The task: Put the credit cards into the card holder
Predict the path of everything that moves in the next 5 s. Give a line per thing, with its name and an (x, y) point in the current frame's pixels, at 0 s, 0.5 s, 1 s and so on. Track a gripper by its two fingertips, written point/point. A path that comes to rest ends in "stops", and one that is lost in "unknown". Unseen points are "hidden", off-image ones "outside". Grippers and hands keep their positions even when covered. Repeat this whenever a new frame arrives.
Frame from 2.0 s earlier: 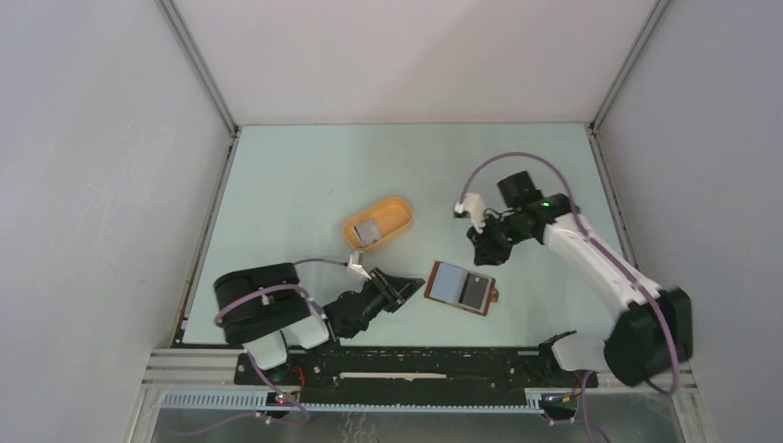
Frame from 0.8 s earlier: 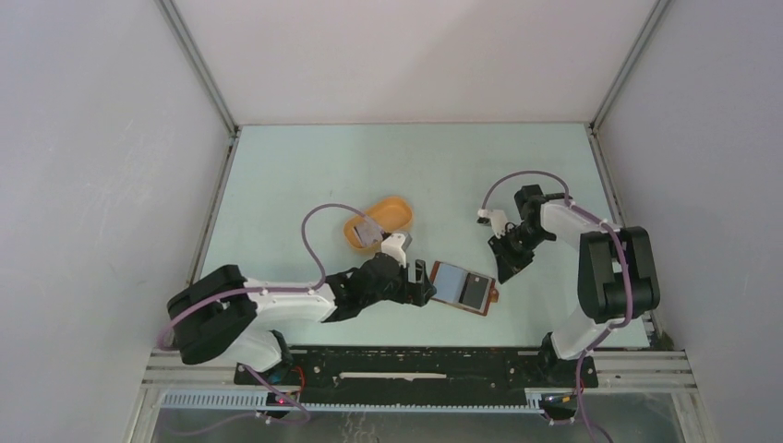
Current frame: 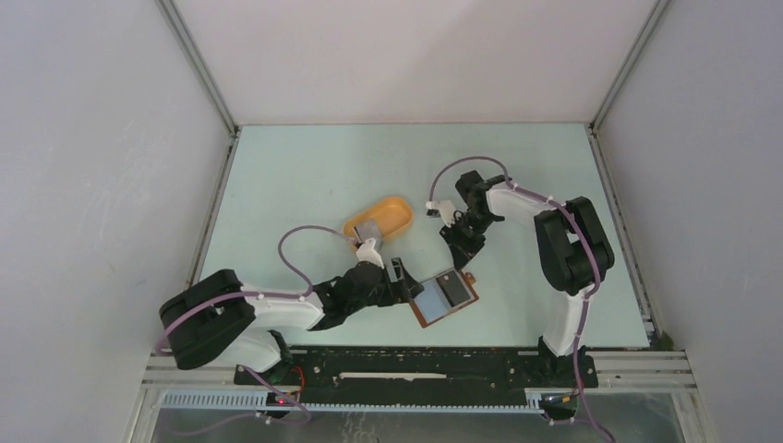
robot's left gripper: (398, 290)/(421, 287) (385, 296)/(404, 292) (392, 307)/(410, 301) (409, 310)/(423, 302) (412, 308)/(427, 300) (414, 308)/(425, 301) (418, 305)/(429, 299) (422, 303)/(432, 297) (432, 297)/(441, 292) (438, 291)/(446, 287) (442, 289)/(452, 286)
robot's right gripper: (459, 269)/(461, 266) (462, 275)/(465, 264) (466, 292)/(470, 283) (470, 289)/(476, 282) (470, 289)/(475, 283) (470, 289)/(475, 283) (470, 289)/(475, 283) (470, 289)/(475, 283) (469, 289)/(474, 283) (469, 286)/(476, 280) (474, 274)/(480, 263)

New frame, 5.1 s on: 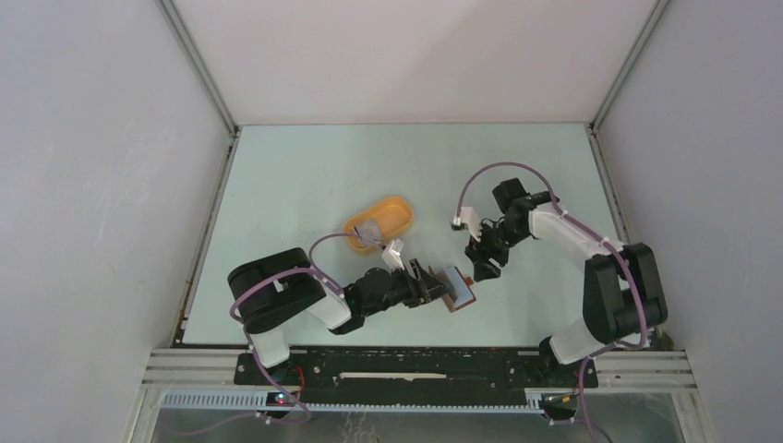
robot's left gripper: (441, 290)/(452, 287) (441, 290)/(452, 287) (442, 289)/(452, 286) (442, 289)/(451, 286) (443, 289)/(451, 287) (444, 290)/(451, 287) (445, 291)/(452, 289) (449, 288)/(456, 286) (454, 285)/(461, 283) (459, 280)/(470, 278) (460, 274)/(470, 274)
robot's right gripper: (476, 279)/(478, 262) (471, 284)/(463, 266) (469, 287)/(464, 278) (469, 286)/(466, 280) (474, 293)/(469, 285) (470, 293)/(463, 278) (469, 285)/(467, 281) (473, 280)/(472, 271) (479, 273)/(481, 262) (483, 259)/(487, 249) (478, 254)/(490, 227)

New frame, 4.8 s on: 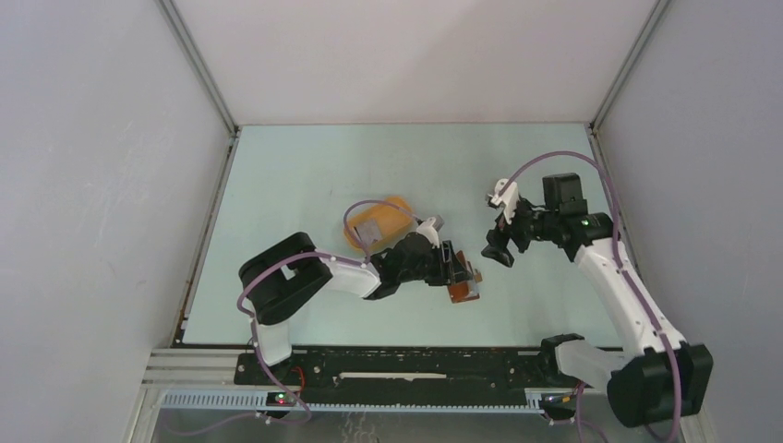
robot's right gripper: (483, 252)/(495, 224) (478, 267)/(490, 255) (472, 276)/(484, 267) (470, 273)/(479, 268) (476, 271)/(480, 269) (480, 271)/(484, 269) (486, 270)/(486, 270) (484, 264)/(484, 264) (482, 261)/(482, 261) stops

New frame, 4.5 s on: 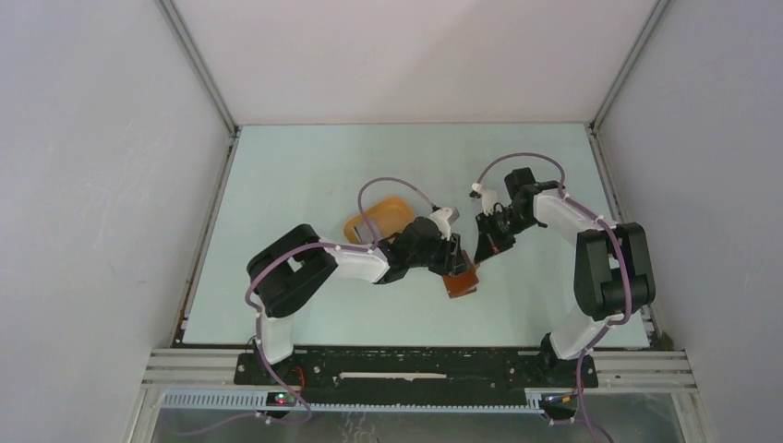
robot's left gripper: (460, 264)/(468, 267) (463, 264)/(467, 265) (464, 267)/(464, 267) (451, 272)/(452, 273) stops
robot's right gripper: (477, 260)/(477, 260) (476, 261)/(476, 261) (469, 265)/(469, 265) (466, 269)/(466, 269) (464, 270)/(464, 269) (463, 270)/(465, 269) (464, 269)/(466, 268) (465, 269)/(466, 268) (465, 268)/(465, 268) (460, 267)/(460, 267) (457, 268)/(457, 268)

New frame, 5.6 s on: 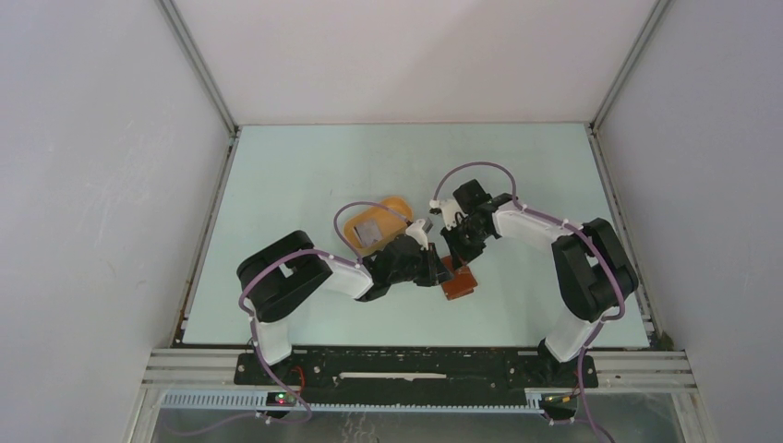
robot's left gripper: (452, 275)/(452, 275) (452, 275)/(452, 275) (452, 275)/(453, 275) (453, 275)/(453, 275) (453, 275)/(453, 275) (453, 275)/(454, 275) (453, 275)/(454, 275) (453, 275)/(454, 275) (438, 263)/(448, 264) (412, 240)/(428, 254) (419, 248)/(438, 272)
robot's right gripper: (456, 268)/(456, 268) (460, 273)/(460, 273) (457, 272)/(462, 269) (464, 272)/(468, 266) (464, 277)/(469, 271) (464, 277)/(467, 274) (465, 275)/(465, 275) (464, 278)/(465, 277) (470, 266)/(476, 258) (481, 262)/(488, 242) (480, 287)/(482, 267)

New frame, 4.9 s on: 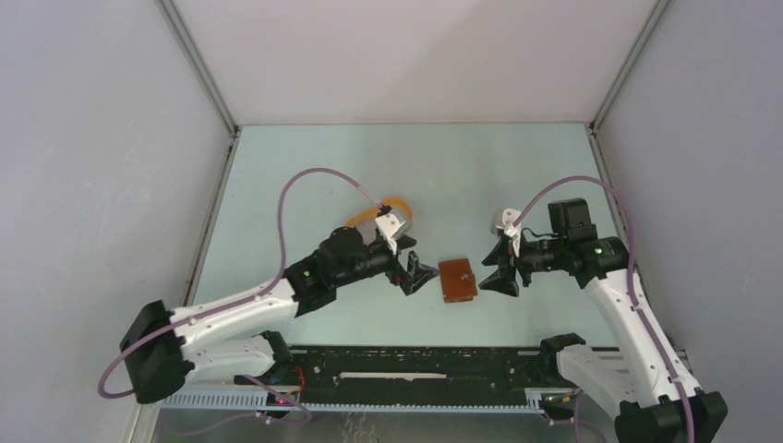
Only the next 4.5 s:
robot's left gripper: (418, 243)/(437, 269) (420, 254)/(433, 270) (438, 243)/(446, 252) (442, 251)/(446, 253) (439, 264)/(442, 266) (443, 238)/(448, 243) (445, 254)/(447, 256) (447, 260)/(449, 262) (450, 262)/(452, 264) (454, 265)/(456, 267)
robot's right gripper: (480, 284)/(483, 263) (476, 287)/(477, 272) (467, 304)/(467, 304) (465, 304)/(465, 304) (484, 287)/(484, 287) (473, 264)/(471, 249) (466, 269)/(464, 259) (466, 269)/(465, 262) stops

